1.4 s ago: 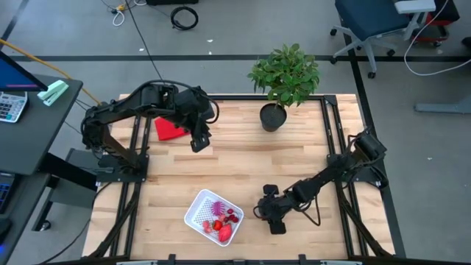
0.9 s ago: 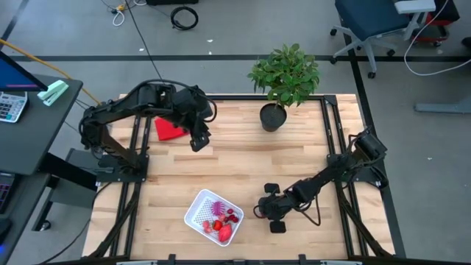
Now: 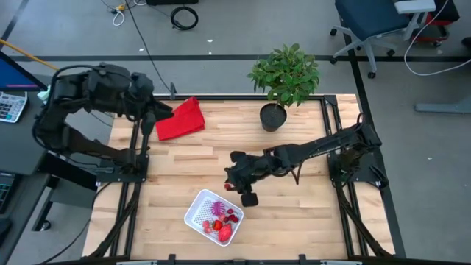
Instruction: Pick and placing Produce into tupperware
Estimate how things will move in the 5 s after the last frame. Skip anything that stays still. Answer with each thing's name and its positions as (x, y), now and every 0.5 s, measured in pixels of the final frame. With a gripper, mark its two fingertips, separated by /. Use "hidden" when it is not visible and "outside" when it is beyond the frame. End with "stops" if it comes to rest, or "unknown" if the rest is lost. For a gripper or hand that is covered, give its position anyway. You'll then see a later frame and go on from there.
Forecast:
small red strawberry: (228, 186) hidden hidden hidden hidden (244, 208) (244, 209) hidden hidden hidden (238, 206)
robot's left gripper: (173, 110)/(175, 115) (170, 111)/(172, 117) (165, 116)/(166, 122) stops
robot's right gripper: (228, 190)/(227, 183) (225, 209)/(222, 201) (244, 195)/(242, 184) (250, 218)/(247, 207) (246, 214)/(244, 203) (242, 217)/(239, 205) (244, 213)/(243, 204) (244, 212)/(243, 207) (242, 215)/(240, 205) (241, 211)/(240, 203) (238, 209)/(238, 207)

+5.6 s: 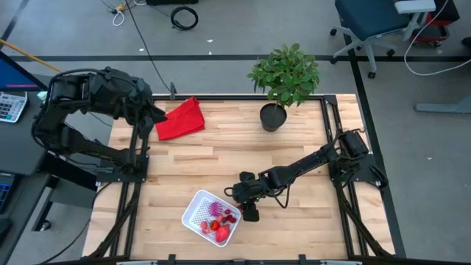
small red strawberry: (241, 208) hidden hidden hidden hidden hidden hidden (223, 202) hidden hidden hidden
robot's right gripper: (237, 208)/(236, 199) (241, 220)/(240, 208) (238, 220)/(237, 208) (239, 218)/(237, 207) (240, 217)/(240, 209) (240, 214)/(240, 209) (244, 197)/(244, 192) (223, 200)/(221, 193) (214, 220)/(210, 215) (207, 226)/(203, 221) (206, 224)/(200, 217)

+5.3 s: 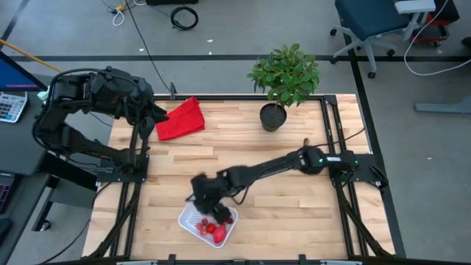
robot's left gripper: (167, 113)/(169, 119) (167, 113)/(169, 118) (149, 115)/(151, 120) (123, 111)/(121, 117) (177, 132)/(175, 139) (176, 133)/(174, 139) (170, 128)/(168, 135) (171, 126)/(169, 132) (178, 132)/(176, 138) (186, 141)/(185, 146) (189, 148)/(189, 153)
robot's right gripper: (204, 215)/(197, 205) (229, 156)/(227, 139) (330, 112)/(325, 98) (281, 152)/(278, 137) (293, 156)/(287, 144) (306, 148)/(301, 137) (308, 147)/(304, 136) (300, 147)/(297, 137) (296, 142)/(296, 132) stops

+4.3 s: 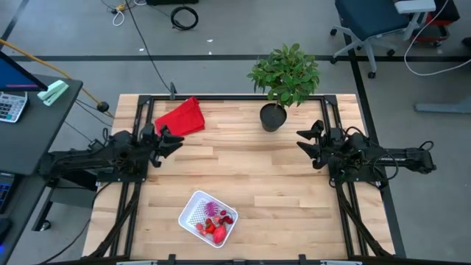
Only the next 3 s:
robot's left gripper: (184, 138)/(183, 143) (189, 146)/(188, 151) (189, 148)/(189, 153) (188, 148)/(188, 153) (180, 146)/(178, 152) (180, 147)/(178, 153) (180, 152)/(178, 157)

